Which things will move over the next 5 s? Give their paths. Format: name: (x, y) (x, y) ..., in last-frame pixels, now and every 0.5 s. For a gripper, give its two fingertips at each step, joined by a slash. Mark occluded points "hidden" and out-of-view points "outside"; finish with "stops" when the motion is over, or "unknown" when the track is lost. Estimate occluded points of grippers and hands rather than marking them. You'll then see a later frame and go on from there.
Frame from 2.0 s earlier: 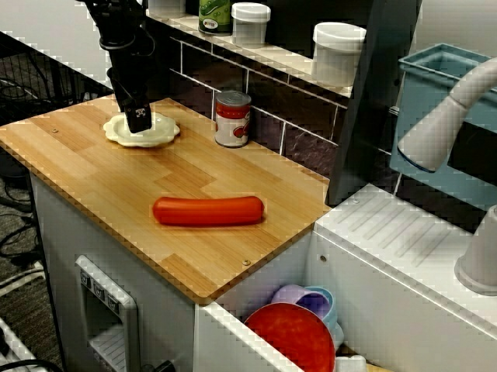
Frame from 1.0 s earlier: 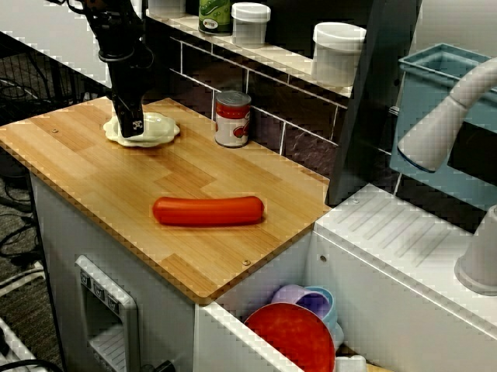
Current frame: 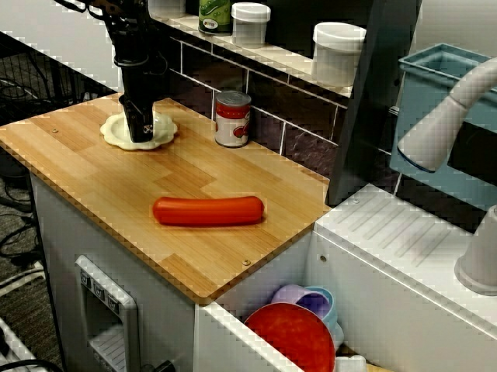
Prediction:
cream scalloped plate: (139, 131) (147, 140) (155, 148) (176, 160) (194, 169) stops
black robot gripper: (144, 140)/(138, 137) (152, 149)/(149, 146) (160, 158)/(159, 154) (181, 172)/(181, 166) (200, 181)/(200, 174) (203, 177)/(202, 171) (184, 152)/(183, 146) (147, 109)/(143, 104) (134, 109)/(129, 103) (143, 116)/(137, 108) (162, 113)/(158, 105)

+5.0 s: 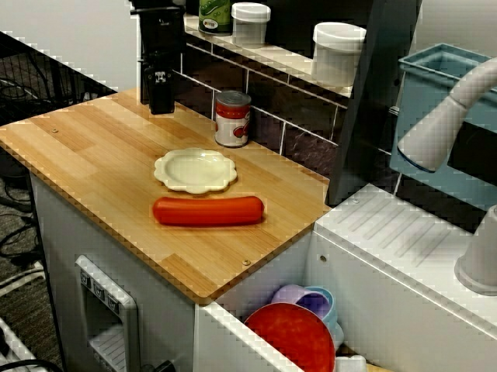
black robot gripper: (162, 113)/(158, 105) (162, 133)/(160, 124) (161, 134)/(161, 124) (165, 131)/(165, 119) (169, 127)/(169, 115) (174, 144)/(173, 127) (180, 161)/(178, 139) (186, 178)/(183, 152) (194, 194)/(189, 164) (201, 208)/(195, 176) (201, 217)/(194, 185)

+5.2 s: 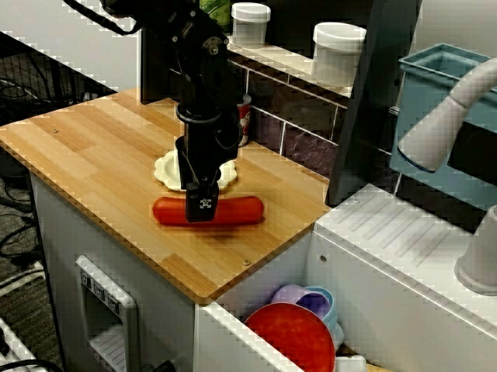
red toy sausage: (208, 211) (208, 211) (208, 211) (208, 210) (202, 207) (189, 195) (175, 162) (175, 154) (177, 157) stops
black robot gripper: (200, 221)/(193, 188) (200, 223)/(192, 190) (200, 227)/(192, 194) (201, 227)/(194, 201) (196, 223)/(190, 203) (183, 210)/(177, 190) (169, 177)/(162, 158) (170, 169)/(161, 150) (175, 174)/(164, 151) (178, 178)/(164, 152) (167, 169)/(155, 143)

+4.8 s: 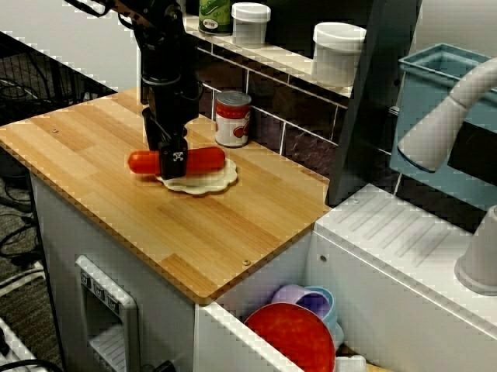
cream scalloped plate: (196, 172) (196, 172) (196, 172) (196, 172) (196, 172) (196, 172) (198, 174) (202, 178) (215, 188) (228, 195) (237, 198)
red toy sausage: (177, 161) (177, 161) (177, 161) (177, 161) (177, 161) (177, 161) (179, 162) (183, 163) (194, 175) (206, 186) (216, 191)
black robot gripper: (173, 177)/(160, 150) (159, 156)/(148, 134) (148, 125)/(137, 107) (149, 134)/(131, 115) (156, 152)/(136, 130) (157, 144)/(146, 138) (160, 145)/(153, 144) (169, 158)/(161, 156) (178, 172)/(169, 168) (184, 180)/(175, 177) (190, 187)/(181, 185)

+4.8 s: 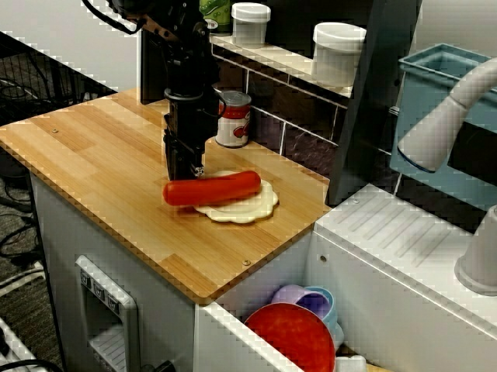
red toy sausage: (212, 190) (221, 194) stops
black robot gripper: (189, 184)/(179, 181) (193, 190)/(183, 190) (184, 186)/(175, 184) (165, 179)/(154, 169) (148, 175)/(138, 157) (148, 169)/(140, 150) (159, 171)/(153, 152) (183, 168)/(171, 148) (198, 170)/(180, 150) (199, 178)/(174, 158) (199, 187)/(169, 167)

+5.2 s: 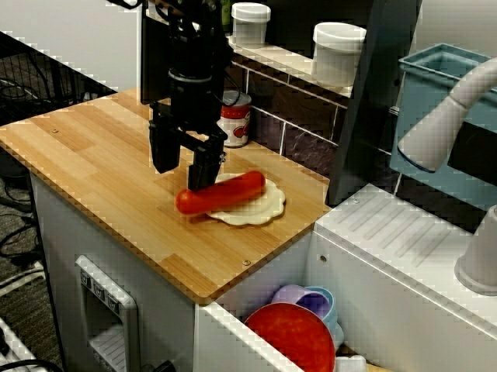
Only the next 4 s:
red toy sausage: (221, 194) (221, 194) (221, 194) (221, 194) (221, 194) (220, 195) (214, 200) (205, 197) (201, 187)
black robot gripper: (200, 190)/(166, 170) (204, 190)/(170, 172) (209, 188)/(175, 171) (220, 188)/(187, 170) (231, 197)/(196, 179) (231, 216)/(199, 197) (224, 218)/(199, 201) (215, 216)/(190, 199) (211, 207)/(186, 191)

